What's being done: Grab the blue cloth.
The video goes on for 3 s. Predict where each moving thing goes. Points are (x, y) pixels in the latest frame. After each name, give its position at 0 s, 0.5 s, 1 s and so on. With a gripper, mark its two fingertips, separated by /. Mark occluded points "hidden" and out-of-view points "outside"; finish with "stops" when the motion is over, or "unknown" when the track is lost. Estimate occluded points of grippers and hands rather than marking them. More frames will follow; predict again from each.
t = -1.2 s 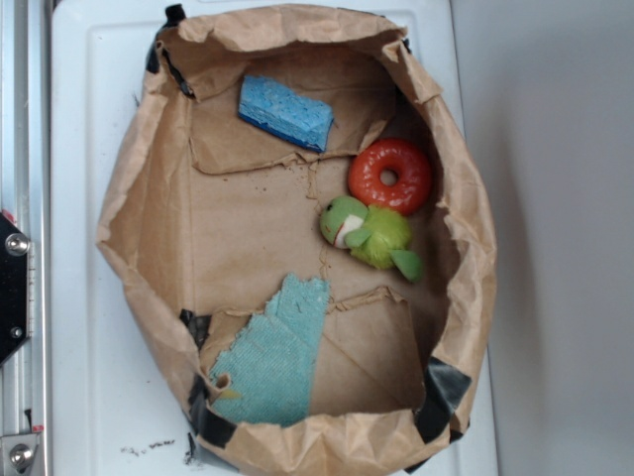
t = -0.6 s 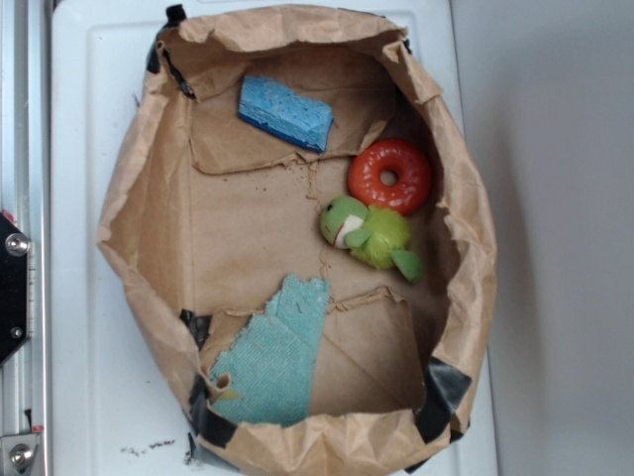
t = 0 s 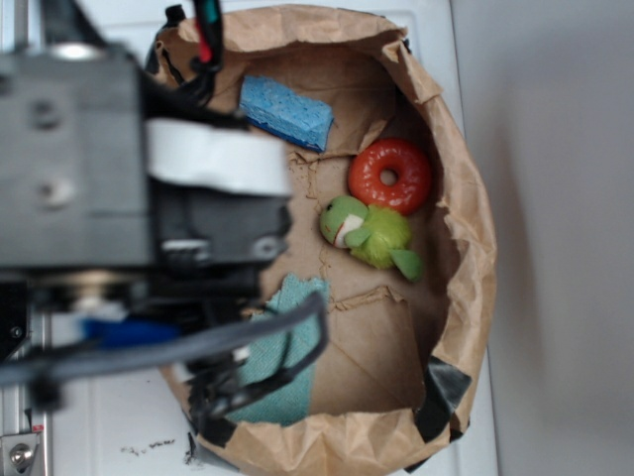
light blue cloth: (271, 359) (271, 359) hidden hidden hidden (269, 347) (260, 312)
black robot gripper: (158, 263)/(203, 347) (239, 236)/(288, 318) (243, 322)/(282, 397) (249, 334)/(286, 399) (256, 342)/(282, 387) (274, 334)/(286, 354) (285, 266)/(299, 288)

